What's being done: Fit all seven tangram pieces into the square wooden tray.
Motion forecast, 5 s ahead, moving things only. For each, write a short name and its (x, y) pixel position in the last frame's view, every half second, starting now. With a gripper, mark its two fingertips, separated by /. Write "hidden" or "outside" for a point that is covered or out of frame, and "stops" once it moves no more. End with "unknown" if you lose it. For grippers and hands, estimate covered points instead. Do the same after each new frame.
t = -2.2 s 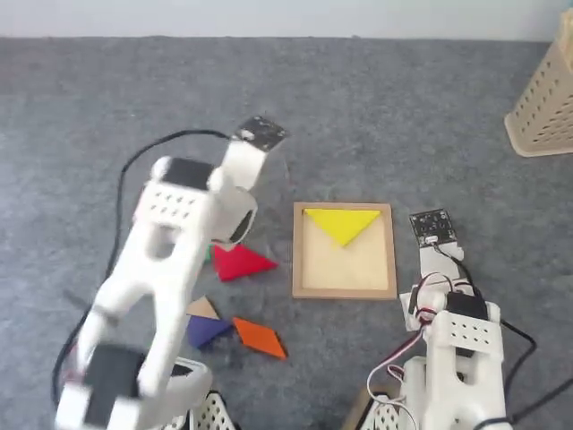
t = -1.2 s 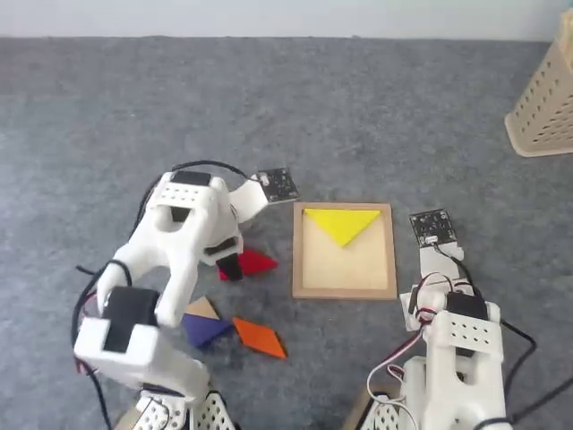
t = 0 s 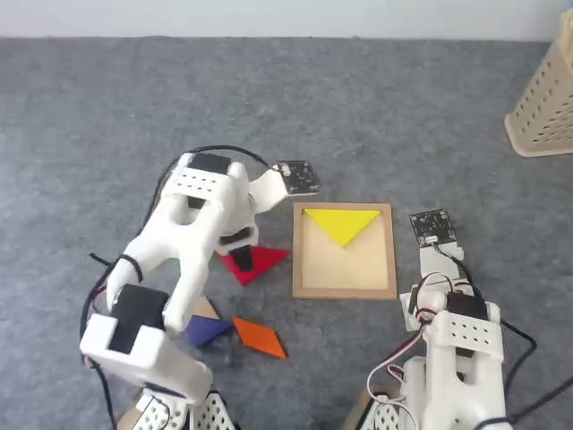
red large triangle: (250, 261) (250, 261) (253, 265) (254, 261) (253, 278) (247, 294) (245, 301) (262, 288) (300, 266) (306, 240) (321, 222)
left gripper: (233, 240)/(246, 271) (232, 244)/(239, 288) (238, 253)/(246, 298) (241, 253)/(248, 285) (243, 271)/(247, 286) (240, 289)/(244, 305) (239, 297)/(242, 314) (257, 283)/(261, 299) (302, 260)/(304, 272) (306, 235)/(311, 245) (316, 217)/(331, 216)
right gripper: (433, 305)/(448, 303) (433, 305)/(448, 303) (433, 305)/(448, 303) (433, 305)/(448, 303) (433, 305)/(448, 303) (433, 305)/(448, 303) (433, 305)/(448, 303) (436, 305)/(450, 303) (442, 305)/(457, 304) stops

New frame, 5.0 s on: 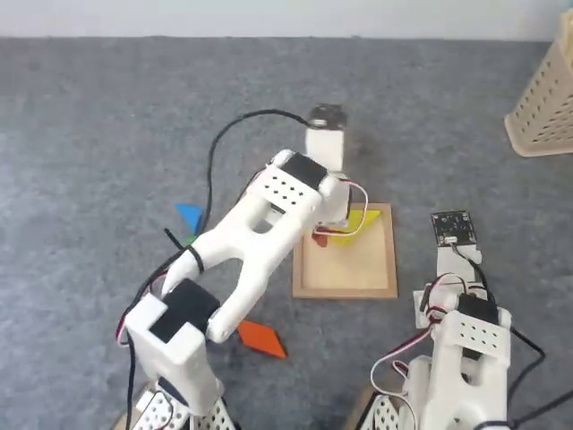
red large triangle: (321, 222) (331, 232) (360, 262) (360, 262) (369, 255) (372, 251) stops
tan small triangle: hidden hidden hidden hidden hidden hidden hidden (202, 309) (203, 309) (204, 307) (211, 287)
left gripper: (316, 217)/(331, 216) (322, 215)/(355, 208) (309, 211)/(337, 205) (313, 238)/(327, 245) (345, 256)/(356, 264) (317, 239)/(329, 245) (262, 226)/(276, 231) (171, 263)/(186, 270) (170, 301)/(186, 327) (181, 297)/(192, 316) (179, 302)/(189, 321)

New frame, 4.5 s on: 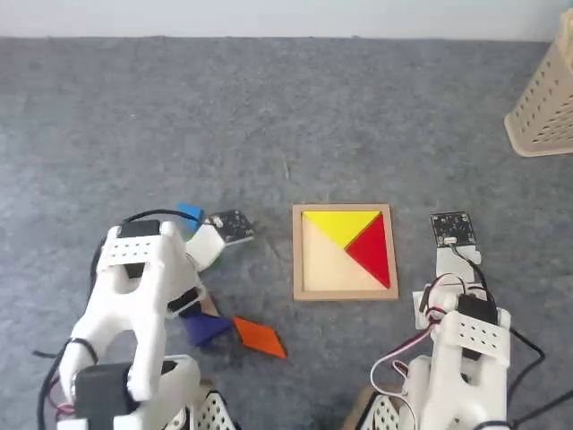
orange parallelogram: (260, 337) (260, 337) (260, 337) (260, 337) (260, 337) (260, 337) (264, 334) (270, 329) (270, 317) stops
tan small triangle: (204, 307) (211, 287) (216, 274) hidden (218, 267) hidden hidden (218, 264) hidden hidden hidden
purple medium triangle: (204, 328) (205, 328) (206, 328) (210, 312) (214, 287) hidden hidden hidden hidden hidden hidden
left gripper: (181, 297)/(192, 316) (179, 302)/(189, 321) (178, 318)/(186, 338) (184, 322)/(189, 340) (199, 292)/(208, 309) (227, 307)/(232, 333) (241, 324)/(243, 350) (244, 326)/(246, 346) (240, 314)/(244, 337) (244, 305)/(252, 336) (251, 305)/(263, 339)

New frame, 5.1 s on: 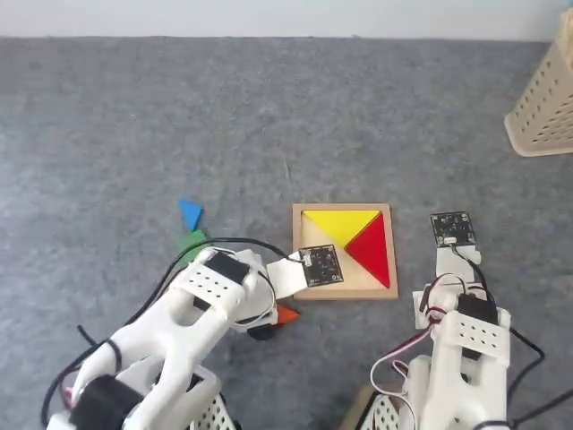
orange parallelogram: (269, 314) (270, 322) (276, 283) (282, 243) hidden (308, 228) (309, 230) (310, 233) stops
left gripper: (252, 305)/(263, 339) (257, 317)/(261, 335) (261, 280)/(268, 295) (266, 244)/(274, 255) (295, 233)/(307, 237) (302, 228)/(319, 225) (303, 227)/(329, 219) (303, 227)/(341, 215) (303, 228)/(353, 211) (299, 224)/(333, 217) (295, 220)/(313, 224)

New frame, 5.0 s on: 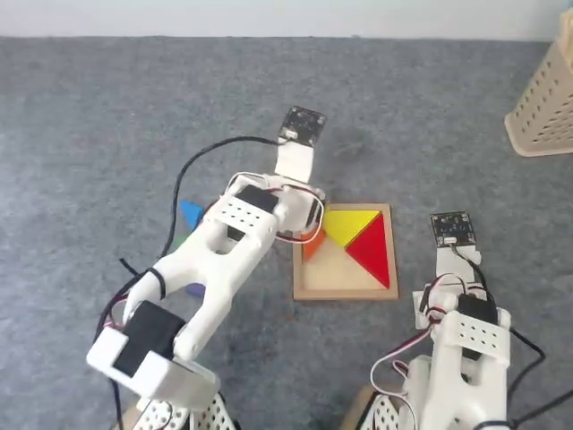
orange parallelogram: (312, 236) (311, 237) (310, 239) (310, 241) (313, 246) (316, 249) (316, 249) (324, 248) stops
left gripper: (295, 220)/(313, 224) (296, 222)/(315, 226) (297, 223)/(317, 228) (297, 224)/(319, 230) (293, 225)/(309, 231) (290, 236)/(306, 243) (288, 248)/(304, 255) (306, 270)/(320, 278) (307, 245)/(322, 254) (300, 233)/(316, 240) (292, 221)/(310, 227)

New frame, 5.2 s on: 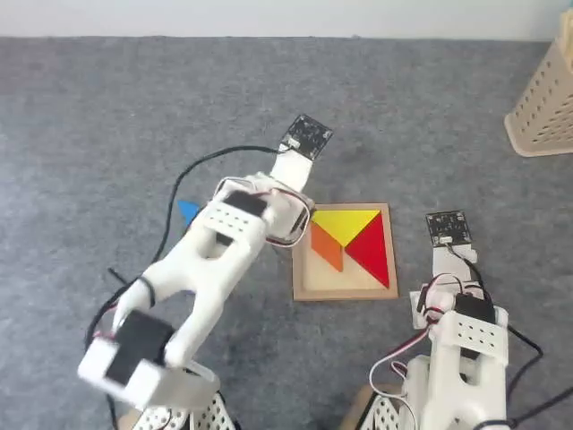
orange parallelogram: (327, 246) (328, 247) (333, 255) (333, 255) (333, 255) (330, 260) (328, 265) (328, 265) (327, 270) (329, 275) (329, 275)
left gripper: (289, 214)/(307, 220) (290, 226)/(304, 233) (295, 238)/(313, 246) (299, 241)/(326, 254) (298, 231)/(332, 243) (296, 240)/(325, 253) (295, 249)/(318, 263) (297, 226)/(329, 236) (289, 237)/(312, 248) (278, 232)/(306, 245) (280, 252)/(307, 267)

